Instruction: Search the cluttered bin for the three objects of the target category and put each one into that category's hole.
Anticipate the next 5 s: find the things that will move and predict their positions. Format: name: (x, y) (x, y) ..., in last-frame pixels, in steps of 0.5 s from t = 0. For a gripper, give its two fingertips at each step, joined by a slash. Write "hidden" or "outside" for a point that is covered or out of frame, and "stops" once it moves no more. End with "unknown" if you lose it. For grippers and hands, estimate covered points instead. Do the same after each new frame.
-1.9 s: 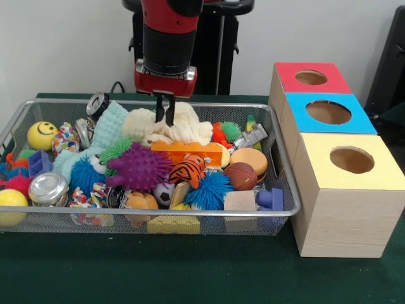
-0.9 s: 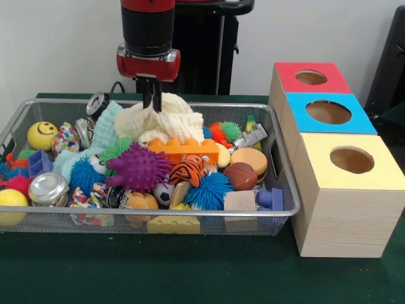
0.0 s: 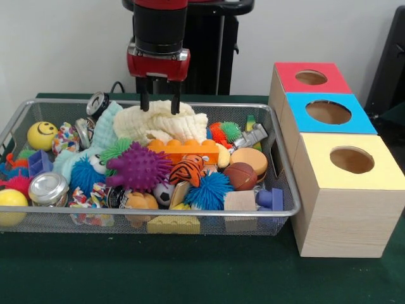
cream cloth: (161, 125) (161, 125) (159, 125) (163, 126) (169, 126) (173, 124) (175, 123) (181, 119) (205, 102) (242, 71) (252, 49)
mint green cloth: (92, 142) (92, 142) (92, 142) (92, 145) (97, 144) (102, 140) (104, 138) (114, 131) (140, 120) (178, 110) (193, 98)
gripper: (166, 113)/(143, 110) (188, 108)/(166, 107) (170, 113)/(148, 111) (138, 140)/(118, 137) (148, 148)/(127, 145) (162, 133)/(142, 131) (155, 131)/(154, 131) (158, 129)/(158, 129) (186, 99)/(186, 99) (231, 55)/(231, 55) (231, 31)/(231, 31)

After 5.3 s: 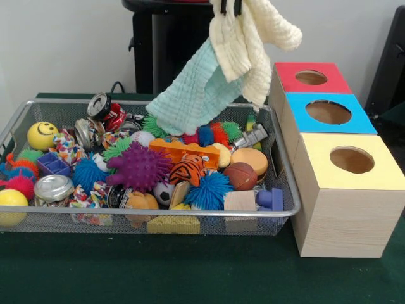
cream cloth: (251, 40) (264, 24) (254, 19) (237, 12) (222, 4) (220, 5) (219, 7) hidden hidden hidden hidden
mint green cloth: (194, 91) (208, 78) (201, 62) (183, 43) (168, 31) (167, 33) (165, 36) (155, 21) hidden hidden hidden
gripper: (228, 15)/(228, 15) outside outside outside outside outside outside outside outside outside outside

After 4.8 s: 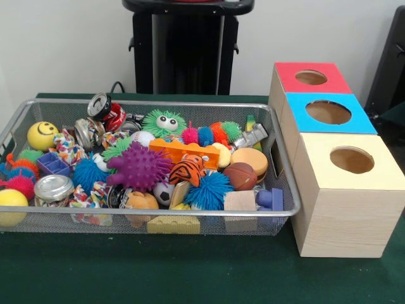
cream cloth: hidden hidden (135, 3) (157, 21) (142, 43) (37, 91) (47, 105) (73, 128) (86, 136) stops
mint green cloth: hidden (143, 7) (90, 27) (124, 66) (128, 103) (48, 150) (47, 156) (48, 155) (52, 156) stops
gripper: outside outside outside outside outside (8, 50)/(8, 50) (22, 79)/(22, 79) (57, 122)/(57, 122) (97, 149)/(97, 149) (94, 148)/(94, 148) (101, 151)/(86, 151)

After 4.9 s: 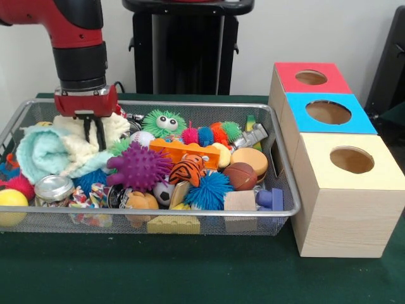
cream cloth: (87, 138) (85, 140) (83, 136) (82, 133) (82, 133) (82, 133) (82, 133) (82, 133) (82, 133) (80, 133) (77, 134)
mint green cloth: (54, 155) (49, 157) (47, 157) (46, 156) (46, 156) (46, 156) (46, 156) (46, 156) (46, 156) (44, 156) (42, 156)
green spiky ball with eyes: (164, 125) (164, 125) (164, 125) (164, 125) (164, 125) (165, 126) (165, 130) (167, 130) (168, 128) (160, 129) (153, 131)
gripper: (95, 150)/(93, 150) (104, 151)/(83, 151) (120, 122)/(96, 122) (165, 83)/(141, 81) (172, 109)/(152, 106) (183, 121)/(165, 119) (190, 134)/(173, 133) (195, 135)/(178, 135) (206, 132)/(188, 134) (192, 131)/(173, 133) (181, 133)/(162, 136)

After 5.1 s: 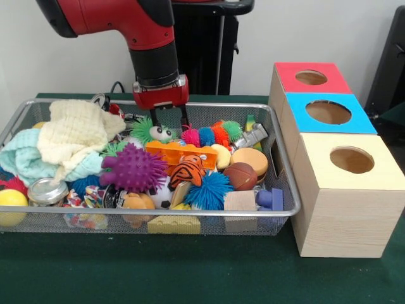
cream cloth: (76, 134) (75, 134) (75, 134) (75, 134) (75, 134) (75, 134) (75, 134) (74, 133) (72, 131) (75, 127) (79, 127)
green spiky ball with eyes: (152, 132) (153, 131) (158, 128) (158, 128) (158, 128) (158, 128) (158, 128) (159, 128) (160, 127) (163, 126) (169, 126)
purple spiky toy: (134, 168) (132, 168) (133, 168) (133, 168) (133, 168) (133, 168) (132, 168) (128, 167) (122, 164) (126, 152) (135, 137)
gripper: (181, 134)/(162, 137) (182, 133)/(162, 137) (156, 137)/(134, 139) (110, 141)/(82, 141) (100, 140)/(69, 138) (121, 158)/(94, 157) (125, 166)/(101, 166) (119, 168)/(96, 167) (109, 162)/(88, 160) (122, 147)/(105, 144) (146, 135)/(130, 133)

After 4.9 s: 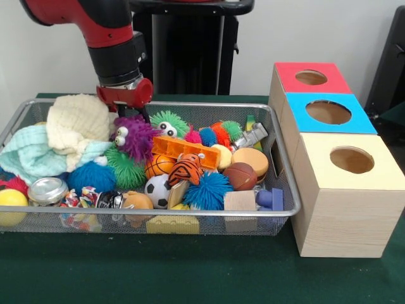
green spiky ball with eyes: (168, 126) (171, 125) (177, 126) (188, 128) (196, 126) (197, 123) (197, 123) (196, 123) (194, 123) (193, 124) (188, 124)
purple spiky toy: (135, 138) (135, 136) (139, 135) (142, 135) (142, 135) (142, 134) (142, 134) (142, 134) stops
silver robot toy: (249, 138) (249, 137) (250, 137) (251, 137) (252, 139) (252, 140) (252, 139) (251, 139) (248, 139) (244, 138) (238, 139)
gripper: (144, 137)/(128, 134) (150, 134)/(135, 132) (152, 134)/(138, 132) (183, 130)/(169, 129) (243, 124)/(229, 123) (272, 115)/(258, 115) (270, 114)/(256, 114) (257, 123)/(243, 123) (246, 124)/(228, 124) (238, 124)/(220, 125) (229, 124)/(211, 126)

